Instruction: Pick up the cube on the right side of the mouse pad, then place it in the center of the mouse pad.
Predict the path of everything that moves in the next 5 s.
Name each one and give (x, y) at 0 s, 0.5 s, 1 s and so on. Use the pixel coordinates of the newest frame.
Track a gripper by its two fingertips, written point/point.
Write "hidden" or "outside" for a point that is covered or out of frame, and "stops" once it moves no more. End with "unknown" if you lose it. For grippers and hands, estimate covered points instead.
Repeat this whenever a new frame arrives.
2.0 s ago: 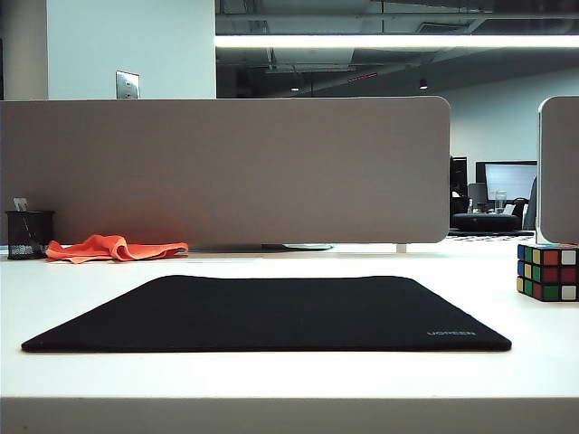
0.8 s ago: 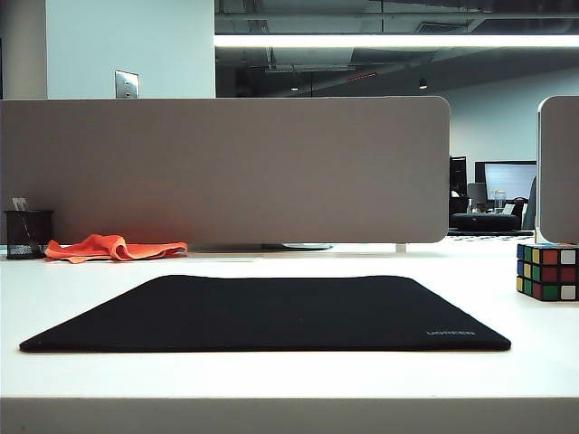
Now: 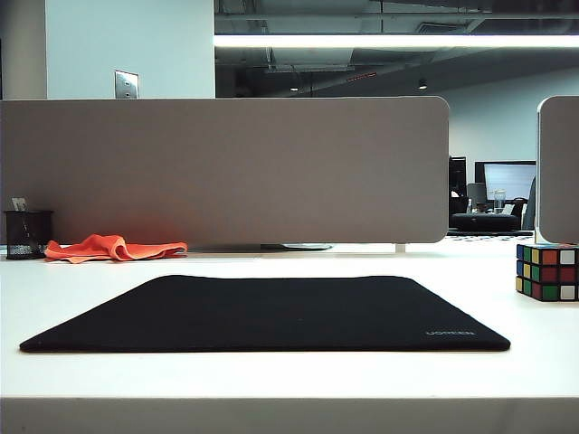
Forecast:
Rubik's cube: (555, 272) (555, 272) (555, 272) (555, 272) (555, 272) (555, 272) (555, 272) (554, 272) (544, 254) (500, 174) (403, 96)
robot's left gripper: outside outside outside/(2, 39) outside/(11, 32) outside/(17, 37) outside/(14, 48) stops
robot's right gripper: outside outside outside (577, 129)/outside (546, 184)/outside (528, 214)/outside (534, 260)/outside (533, 266)/outside (526, 262)/(576, 262) (486, 158)/(533, 163) (380, 64)/(422, 77)

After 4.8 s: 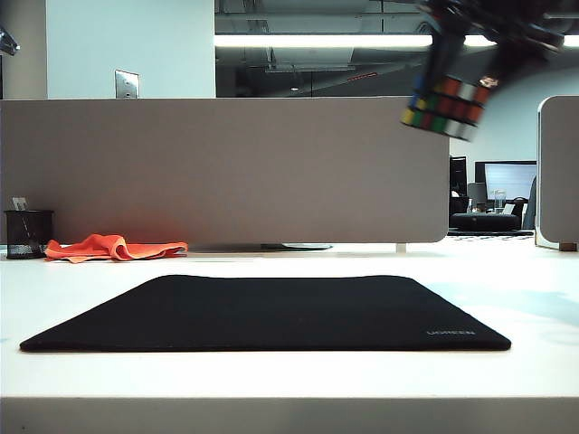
Rubik's cube: (446, 107) (341, 81) (298, 162) (295, 236) (292, 268) (290, 272) stops
robot's left gripper: outside/(13, 52) outside/(12, 53) outside/(11, 58) outside/(10, 62) outside/(10, 62) outside/(10, 62) outside outside outside outside outside
robot's right gripper: (424, 91)/(467, 100) (302, 29)/(345, 48) (277, 153)/(322, 161) (271, 252)/(316, 253) (264, 258)/(314, 261) (309, 114)/(325, 116) (461, 34)/(463, 34) (540, 35)/(542, 35) outside outside outside

